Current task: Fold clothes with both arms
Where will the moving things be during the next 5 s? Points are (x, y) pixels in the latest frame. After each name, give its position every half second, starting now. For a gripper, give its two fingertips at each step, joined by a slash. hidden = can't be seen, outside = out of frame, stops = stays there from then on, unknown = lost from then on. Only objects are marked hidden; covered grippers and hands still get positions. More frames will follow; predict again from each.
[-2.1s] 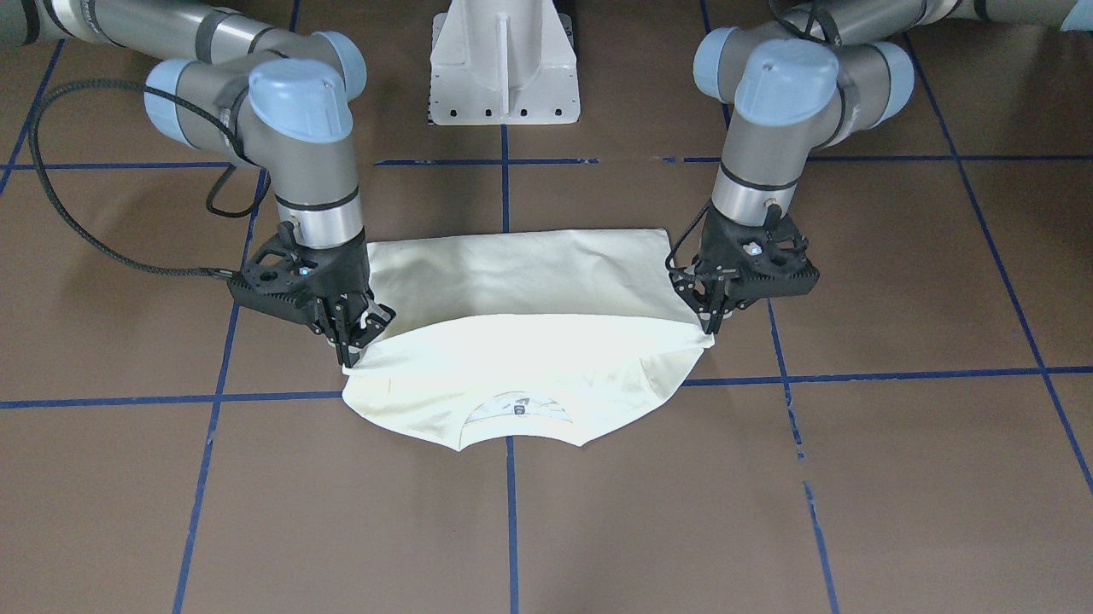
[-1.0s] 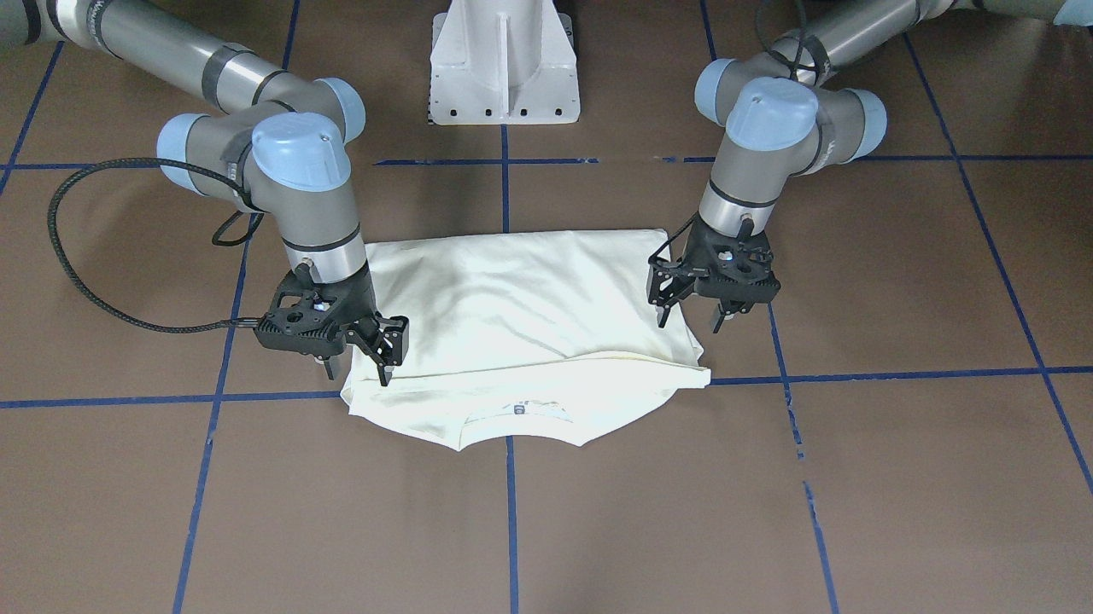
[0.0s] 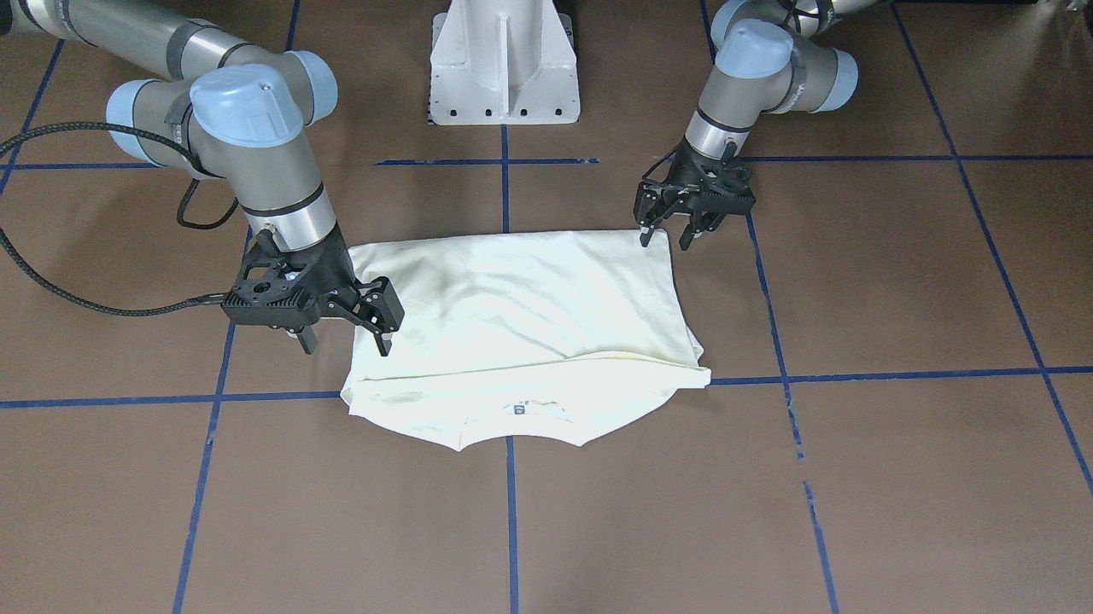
white T-shirt: (523, 331) (523, 331) (523, 331) (556, 344) (597, 377) (626, 420) (635, 426) (644, 432) (643, 432) (631, 427) (618, 422)
robot's left gripper: (681, 249)/(644, 245) (665, 239)/(635, 236) (655, 238)/(647, 237) (697, 274)/(695, 274) (781, 407)/(779, 407) (795, 523)/(793, 523) (844, 526)/(810, 521) (876, 484)/(803, 469) (876, 480)/(803, 465) stops
robot's right gripper: (385, 352)/(316, 350) (383, 352)/(315, 350) (383, 352)/(315, 350) (383, 352)/(315, 350) (383, 352)/(315, 350) (385, 351)/(317, 349) (421, 340)/(354, 338) (501, 358)/(444, 351) (529, 373)/(493, 367) (534, 382)/(501, 377) (518, 378)/(516, 377)

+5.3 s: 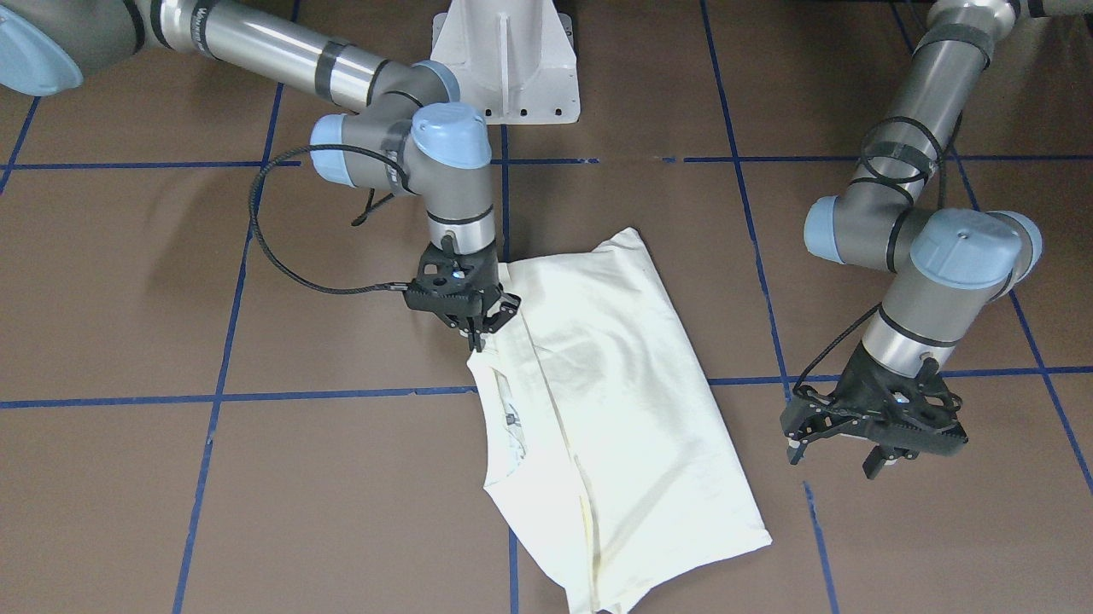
white T-shirt: (611, 420) (541, 378) (511, 360) (505, 357) (500, 354) (499, 353) (499, 353) (497, 352) (493, 348) stops
robot's left gripper: (864, 475)/(793, 461) (858, 473)/(788, 459) (850, 468)/(780, 453) (847, 393)/(777, 377) (851, 357)/(779, 342) (848, 357)/(778, 342) (845, 357)/(775, 342) (840, 356)/(770, 340) (832, 354)/(763, 338) (825, 352)/(757, 336) (819, 349)/(751, 333)
robot's right gripper: (495, 360)/(493, 360) (425, 291)/(423, 291) (402, 254)/(394, 254) (430, 237)/(383, 240) (454, 203)/(400, 215) (452, 197)/(421, 207) (447, 198)/(425, 205) (436, 202)/(435, 203) (413, 216)/(412, 216) (375, 209)/(374, 209) (389, 198)/(376, 198)

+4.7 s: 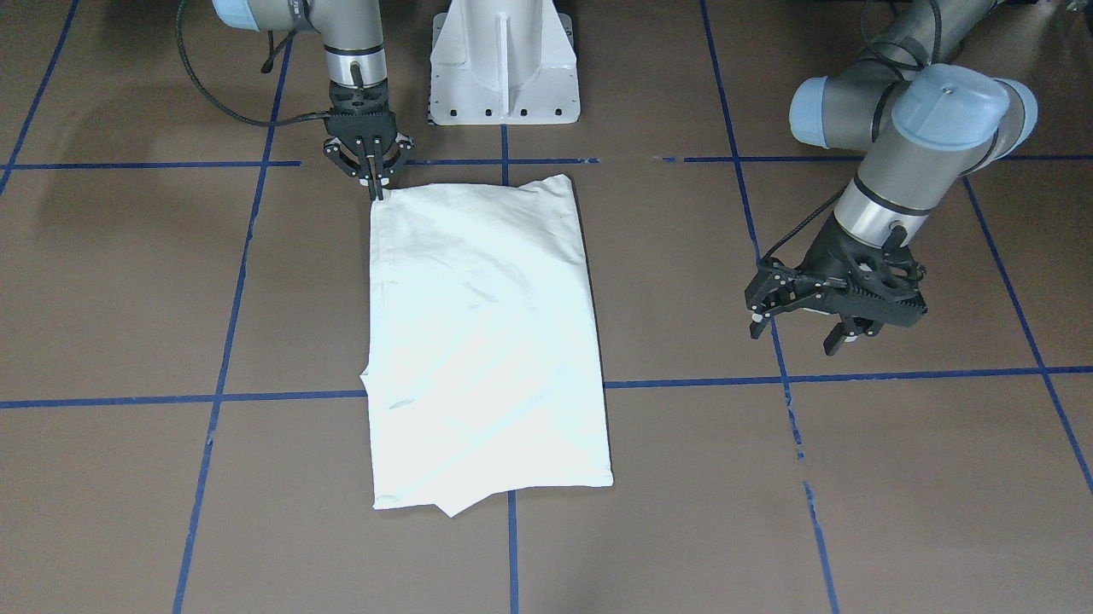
robot's left gripper: (824, 352)/(755, 336) (792, 333)/(726, 319) (656, 249)/(601, 243) (594, 198)/(557, 200) (584, 178)/(550, 180) (575, 178)/(544, 180) (574, 183)/(543, 185) (576, 189)/(546, 191) (571, 191)/(546, 192) (554, 190)/(551, 190) (551, 188)/(550, 188)
robot's right gripper: (376, 203)/(375, 203) (407, 200)/(373, 202) (434, 192)/(378, 204) (430, 194)/(378, 205) (426, 199)/(375, 208) (424, 201)/(372, 209) (422, 203)/(370, 211) (421, 203)/(370, 212) (421, 204)/(370, 212) stops

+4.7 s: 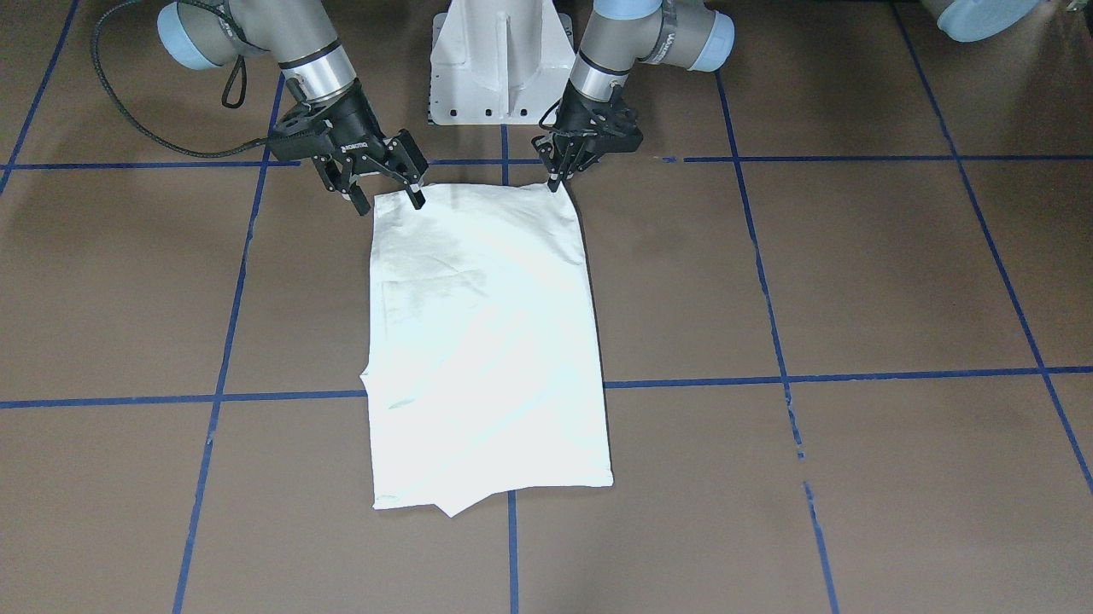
white T-shirt: (487, 343) (487, 343) (487, 343) (487, 343) (487, 343) (487, 343) (486, 321) (486, 292) (485, 262) (485, 267) (486, 290)
robot's left gripper: (552, 189)/(551, 189) (550, 188)/(549, 188) (549, 188)/(548, 188) (549, 188)/(548, 188) (549, 188)/(548, 188) (549, 188)/(548, 188) (547, 181)/(546, 181) (557, 104)/(556, 103) (566, 104)/(565, 104) (572, 182)/(571, 182) (570, 256)/(568, 256)
robot's right gripper: (420, 212)/(373, 213) (434, 204)/(400, 193) (435, 196)/(406, 181) (432, 204)/(402, 188) (441, 210)/(412, 195) (439, 209)/(423, 201) (430, 206)/(429, 205) (423, 134)/(422, 134) (419, 111)/(419, 111) (420, 177)/(419, 177) (416, 258)/(415, 257)

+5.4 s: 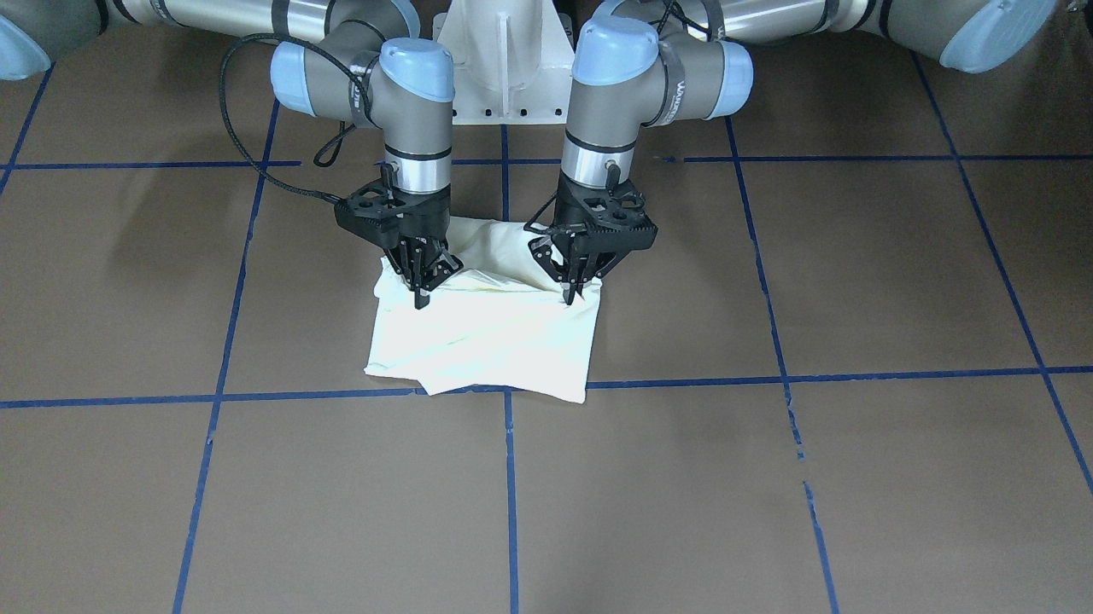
robot's left gripper: (571, 306)/(570, 306) (570, 331)/(568, 331) (581, 322)/(555, 321) (635, 294)/(571, 283) (639, 293)/(575, 282) (639, 293)/(575, 282) (637, 292)/(574, 281) (631, 295)/(570, 270) (607, 291)/(566, 243) (597, 288)/(567, 236) (571, 280)/(544, 227)
robot's right gripper: (419, 302)/(418, 302) (423, 320)/(422, 320) (429, 333)/(406, 322) (474, 295)/(415, 283) (491, 271)/(432, 269) (466, 304)/(407, 299) (403, 366)/(339, 355) (388, 384)/(320, 376) (386, 385)/(316, 382) (383, 385)/(312, 382) (378, 383)/(307, 380)

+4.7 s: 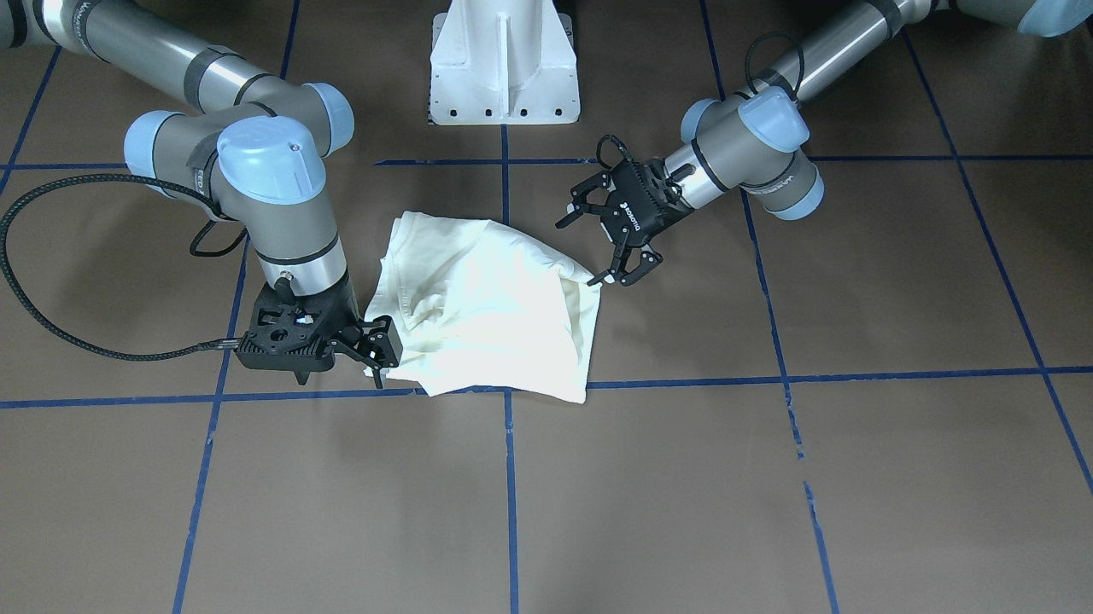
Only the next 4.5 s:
robot's left gripper: (587, 283)/(558, 230) (567, 282)/(540, 229) (560, 290)/(533, 237) (569, 286)/(543, 234) (564, 268)/(541, 216) (557, 250)/(536, 198) (569, 230)/(549, 177) (561, 202)/(534, 146) (547, 224)/(513, 178) (543, 235)/(508, 199)
robot's right gripper: (380, 384)/(310, 380) (376, 383)/(306, 380) (375, 384)/(305, 380) (374, 384)/(304, 380) (364, 378)/(295, 374) stops

